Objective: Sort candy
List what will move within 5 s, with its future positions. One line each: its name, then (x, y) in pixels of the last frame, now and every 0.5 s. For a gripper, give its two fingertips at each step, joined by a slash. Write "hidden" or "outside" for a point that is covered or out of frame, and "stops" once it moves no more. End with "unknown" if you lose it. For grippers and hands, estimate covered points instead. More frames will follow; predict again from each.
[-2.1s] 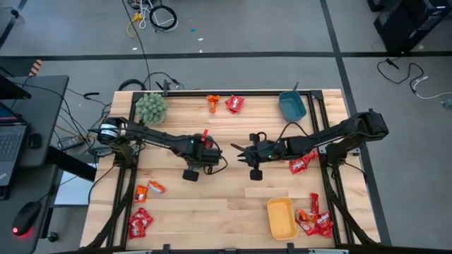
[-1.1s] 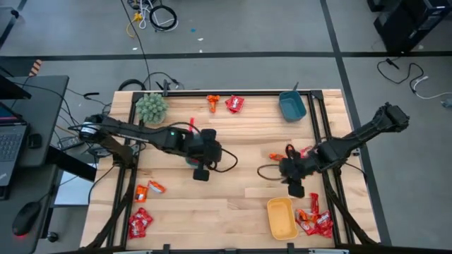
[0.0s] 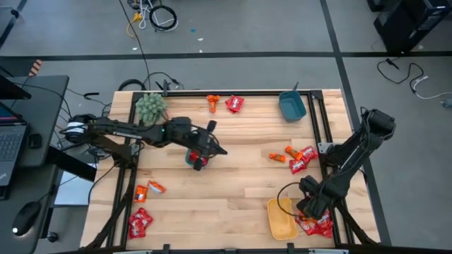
red candy packet: hidden hidden hidden (249, 153) (208, 150) (198, 150) stops
robot's left gripper: (227, 152)/(227, 152) (212, 133)/(212, 133) (196, 118)/(196, 118) (192, 109)/(192, 109) (186, 111)/(186, 111) stops
robot's right gripper: (312, 205)/(318, 199) (312, 202)/(312, 201) (301, 182)/(301, 182) (250, 154)/(250, 154) (206, 147)/(206, 147) (196, 152)/(197, 151) (203, 157)/(206, 151) (243, 174)/(243, 174) (282, 211)/(284, 209) (303, 228)/(310, 223) (302, 231)/(309, 226)

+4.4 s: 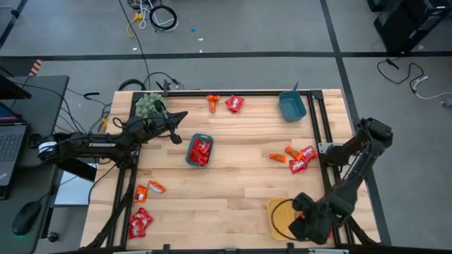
red candy packet: hidden hidden (306, 224) (305, 224) (304, 223) (302, 220) (287, 203) (252, 175) (222, 156) (214, 151) (206, 147)
orange wrapped candy: (302, 215) (302, 215) (302, 214) hidden hidden hidden (291, 203) stops
robot's right gripper: (301, 228)/(307, 222) (302, 231)/(309, 226) (304, 227)/(311, 222) (302, 229)/(306, 225) (303, 231)/(310, 224) (307, 223)/(308, 223) (300, 216)/(301, 215) (249, 175)/(249, 175) (216, 153)/(217, 152) (205, 146)/(206, 145) (206, 146)/(208, 139)

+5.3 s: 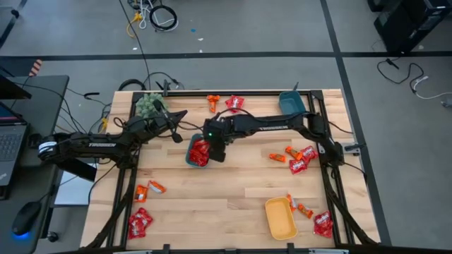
yellow tray: (281, 219) (281, 219) (278, 215) (272, 206) (263, 196) (250, 186) stops
orange wrapped candy: (277, 157) hidden hidden hidden (277, 157) (277, 157) hidden hidden (263, 158) (251, 180) (247, 181)
robot's left gripper: (187, 111)/(187, 111) (188, 112)/(188, 112) (189, 114)/(189, 114) (189, 114)/(189, 114) (189, 114)/(189, 114) (189, 114)/(189, 114) (190, 115)/(190, 115) (192, 119)/(192, 119) (194, 123)/(194, 123) stops
robot's right gripper: (214, 147)/(215, 141) (244, 161)/(244, 161) (269, 190)/(269, 190) (269, 204)/(269, 204) (248, 184)/(248, 184) (243, 160)/(244, 156) (274, 162)/(278, 153) (275, 161)/(277, 155) (261, 161)/(262, 159) (249, 181)/(250, 180) (245, 184)/(247, 180)

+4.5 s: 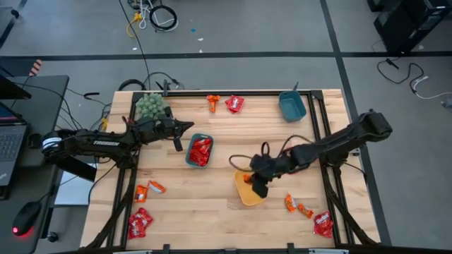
orange wrapped candy: (251, 180) (247, 181) (243, 182) stops
orange wrapped candy: (290, 203) (290, 203) (290, 203) (290, 203) (290, 203) (290, 203) hidden (277, 200) (268, 195) (254, 187) (249, 184)
robot's left gripper: (194, 123)/(194, 123) (195, 125)/(195, 125) (199, 154)/(199, 154) (186, 168)/(186, 168) (187, 175)/(187, 175) (197, 180)/(197, 180) (205, 183)/(205, 183) (208, 181)/(208, 181) stops
robot's right gripper: (249, 181)/(250, 180) (245, 184)/(247, 180) (251, 174)/(251, 169) (254, 168)/(254, 168) (285, 191)/(285, 190) (290, 202)/(295, 194) (290, 200)/(295, 194) (284, 196)/(285, 196) (266, 186)/(266, 186) (251, 180)/(251, 180) (253, 185)/(253, 179)

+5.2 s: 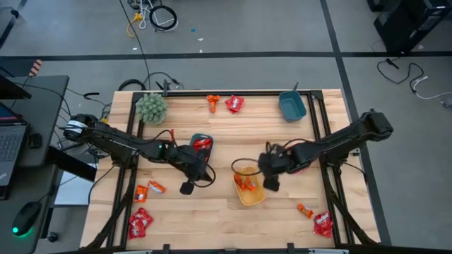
orange wrapped candy: hidden (293, 152) (293, 152) (285, 153) (253, 170) (246, 181) stops
robot's right gripper: (264, 174)/(265, 166) (285, 153)/(289, 146) (287, 153)/(293, 144) (285, 152)/(286, 151) (251, 169)/(251, 169) (244, 182)/(244, 181) (246, 186)/(247, 178) (273, 201)/(275, 195) (296, 207)/(301, 198) (299, 212)/(304, 204) (302, 211)/(304, 207)

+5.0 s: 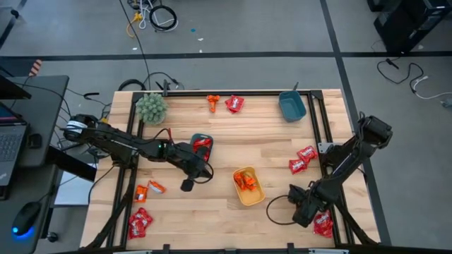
yellow tray: (249, 186) (249, 186) (249, 186) (249, 186) (249, 186) (249, 186) (244, 176) stops
orange wrapped candy: (240, 182) (240, 182) (240, 182) (240, 182) (240, 182) (240, 182) (236, 171) stops
orange wrapped candy: (250, 184) (250, 184) (250, 184) (250, 184) (250, 184) hidden hidden (245, 175) stops
orange wrapped candy: hidden (268, 193) (251, 188) (245, 189) (244, 190) (244, 190) (239, 181) stops
robot's left gripper: (212, 177)/(212, 177) (212, 176)/(212, 176) (212, 176)/(212, 176) (211, 177)/(211, 177) (211, 177)/(211, 177) (208, 177)/(208, 177) (200, 174)/(200, 174) (166, 185)/(166, 185) (161, 186)/(161, 192) stops
robot's right gripper: (302, 211)/(304, 207) (274, 199)/(274, 198) (250, 192)/(251, 190) (247, 192)/(248, 186) (245, 174)/(245, 173) (241, 177)/(241, 177) (235, 161)/(235, 161) (242, 153)/(242, 153) stops

